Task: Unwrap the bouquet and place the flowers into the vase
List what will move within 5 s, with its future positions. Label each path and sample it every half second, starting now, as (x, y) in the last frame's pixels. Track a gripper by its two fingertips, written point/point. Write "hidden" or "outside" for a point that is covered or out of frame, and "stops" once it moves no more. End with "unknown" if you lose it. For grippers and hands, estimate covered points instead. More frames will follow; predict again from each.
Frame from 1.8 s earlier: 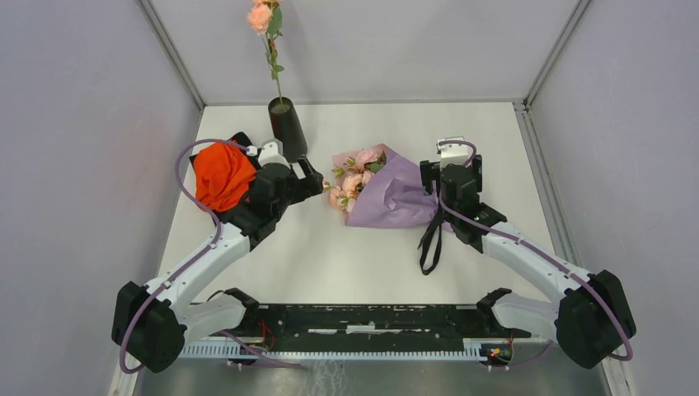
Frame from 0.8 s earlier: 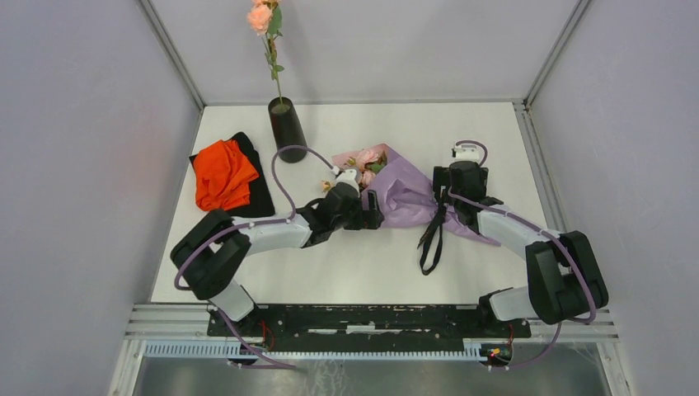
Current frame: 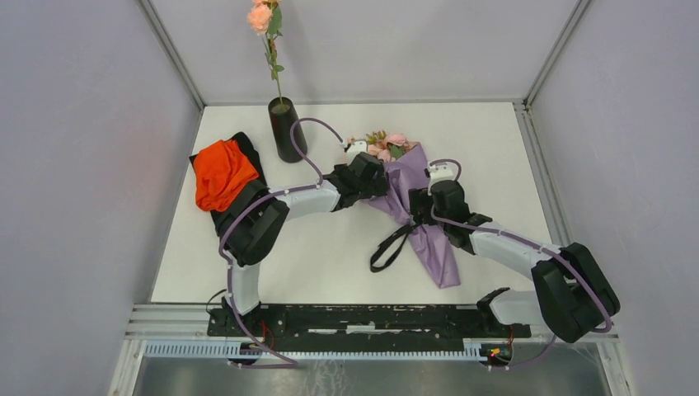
bouquet in purple wrapping: (412, 197) (406, 192) (400, 187) (394, 182) (391, 165) (390, 159) stops
black ribbon: (403, 237) (398, 230) (392, 223) (387, 216) (391, 195) (394, 188) stops
robot's left gripper: (355, 189)/(382, 186) (351, 169)/(378, 164) (332, 162)/(362, 155) (320, 170)/(349, 163) (319, 171)/(349, 164) (330, 178)/(359, 173) (335, 177)/(363, 172) (333, 179)/(362, 175) (333, 179)/(362, 175) (343, 176)/(371, 172) (385, 147)/(410, 143)
robot's right gripper: (410, 211)/(437, 206) (401, 208)/(427, 202) (401, 203)/(427, 197) (394, 195)/(420, 190) (395, 162)/(421, 160) (409, 151)/(436, 149) (435, 181)/(462, 179) (428, 189)/(454, 185) (436, 187)/(436, 187) (439, 179)/(439, 179) (437, 185)/(437, 185)

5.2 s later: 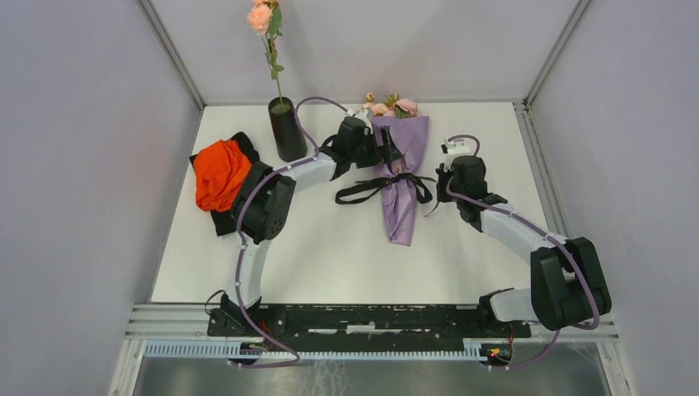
bouquet in purple wrapping: (396, 159) (399, 159) (398, 158) (398, 158) (398, 158) (405, 155) (418, 151) (433, 154) (433, 184) (432, 182) (432, 173)
black ribbon: (390, 187) (393, 187) (391, 187) (391, 187) (391, 186) (404, 183) (426, 179) (456, 184) (443, 212) (441, 210) (434, 204)
robot's left gripper: (381, 161)/(403, 157) (379, 168)/(400, 162) (376, 167)/(397, 159) (376, 167)/(396, 160) (375, 169)/(395, 161) (374, 170)/(394, 162) (373, 170)/(393, 163) (374, 171)/(392, 162) (369, 164)/(388, 155) (404, 160)/(419, 151) (420, 189)/(433, 176)
robot's right gripper: (438, 185)/(438, 185) (442, 172)/(442, 172) (431, 166)/(450, 163) (429, 190)/(449, 186) (437, 183)/(439, 183) (435, 187)/(435, 187) (450, 162)/(450, 162) (469, 146)/(469, 146) (446, 165)/(446, 165) (432, 165)/(432, 165) (434, 170)/(434, 170)

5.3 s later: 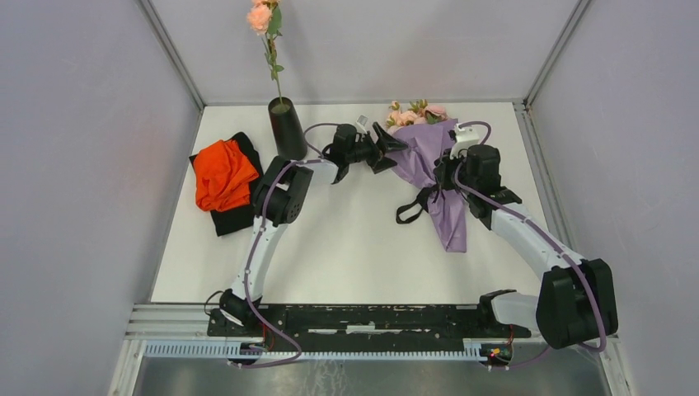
black ribbon: (429, 199) (427, 198) (427, 198) (426, 198) (427, 195) (438, 191) (459, 174) (467, 168) (480, 161) (460, 185) (451, 195)
robot's left gripper: (396, 163)/(406, 148) (389, 165)/(401, 149) (414, 162)/(429, 151) (433, 159)/(445, 148) (431, 168)/(443, 158) (429, 168)/(441, 157) (427, 168)/(438, 157) (426, 168)/(437, 157) (426, 168)/(437, 156) (423, 169)/(435, 157) (412, 172)/(423, 160)
robot's right gripper: (434, 170)/(434, 170) (434, 173)/(434, 173) (433, 173)/(433, 173) (434, 186)/(434, 186) (438, 182)/(438, 182) (456, 153)/(456, 153) (523, 104)/(523, 104) (565, 103)/(565, 103) (613, 79)/(613, 79) (490, 141)/(523, 143) (453, 173)/(479, 173)

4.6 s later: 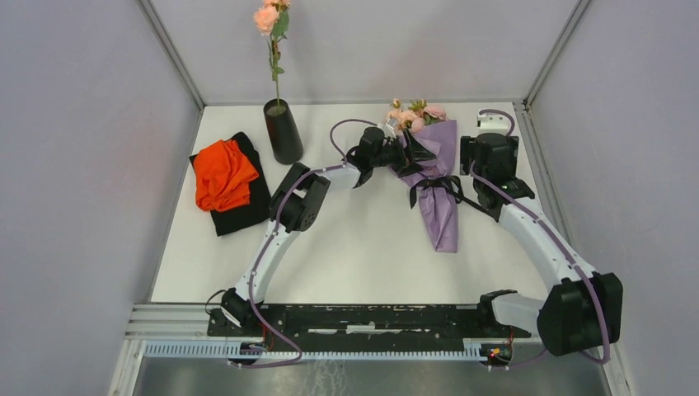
bouquet in purple wrapping: (428, 167) (416, 168) (413, 170) stops
black ribbon: (454, 191) (450, 196) (450, 197) (450, 197) (450, 197) (450, 197) (450, 197) (446, 196) (436, 192) (424, 190) (422, 199)
robot's left gripper: (421, 169)/(434, 158) (408, 171)/(419, 158) (400, 167)/(418, 165) (381, 182)/(399, 198) (389, 184)/(403, 201) (409, 193)/(412, 197) (407, 196)/(407, 196) (394, 182)/(394, 182) (361, 159)/(361, 159) (330, 141)/(335, 143) (357, 156)/(384, 167)
robot's right gripper: (473, 158)/(503, 158) (444, 182)/(469, 182) (436, 184)/(459, 184) (434, 184)/(457, 184) (433, 185)/(456, 185) (434, 185)/(456, 185) (433, 186)/(456, 186) (431, 186)/(454, 186) (428, 173)/(450, 173) (416, 177)/(438, 176) (414, 184)/(433, 182)

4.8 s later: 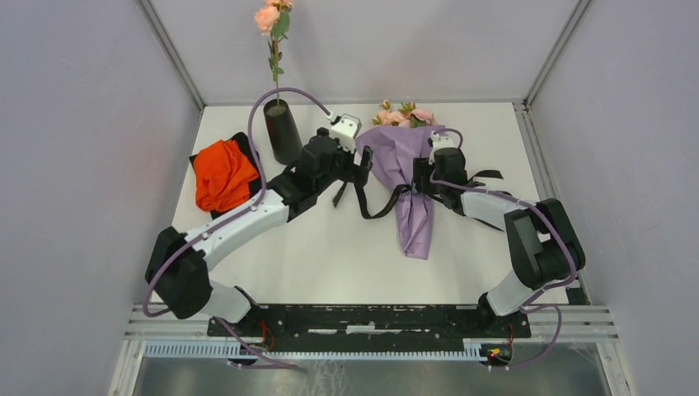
robot's left gripper: (342, 150)/(371, 163) (387, 158)/(410, 162) (395, 171)/(415, 168) stops
robot's right gripper: (413, 182)/(434, 180) (415, 187)/(433, 184) (417, 187)/(435, 183) (413, 197)/(429, 192) (415, 191)/(424, 189) (418, 184)/(422, 183) (420, 180)/(423, 179) (421, 177)/(425, 176) (425, 174)/(425, 174) (421, 181)/(426, 179) (426, 174)/(426, 174)

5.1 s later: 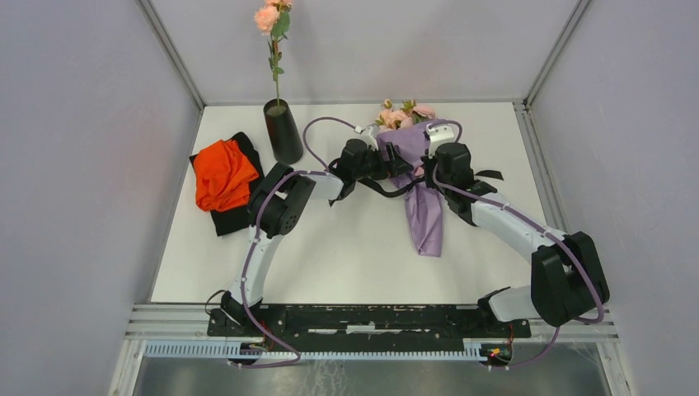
bouquet in purple wrapping: (416, 168) (416, 168) (418, 170) (418, 175) (416, 179) (411, 179) (407, 180) (403, 180) stops
black ribbon: (421, 187) (421, 181) (460, 142) (460, 161) (446, 188) stops
robot's left gripper: (395, 171)/(413, 169) (396, 171)/(413, 168) (396, 172)/(414, 169) (398, 177)/(415, 175) (395, 182)/(414, 180) (394, 179)/(413, 178) (399, 165)/(418, 168) (413, 184)/(430, 187) (397, 182)/(416, 183) stops
robot's right gripper: (428, 168)/(428, 168) (431, 147)/(431, 147) (483, 52)/(483, 52) (511, 71)/(511, 71) (470, 162)/(470, 162) (441, 194)/(465, 191) (420, 197)/(443, 191) (442, 210)/(466, 207) (457, 204)/(481, 206) (450, 207)/(471, 208) (455, 208)/(455, 208)

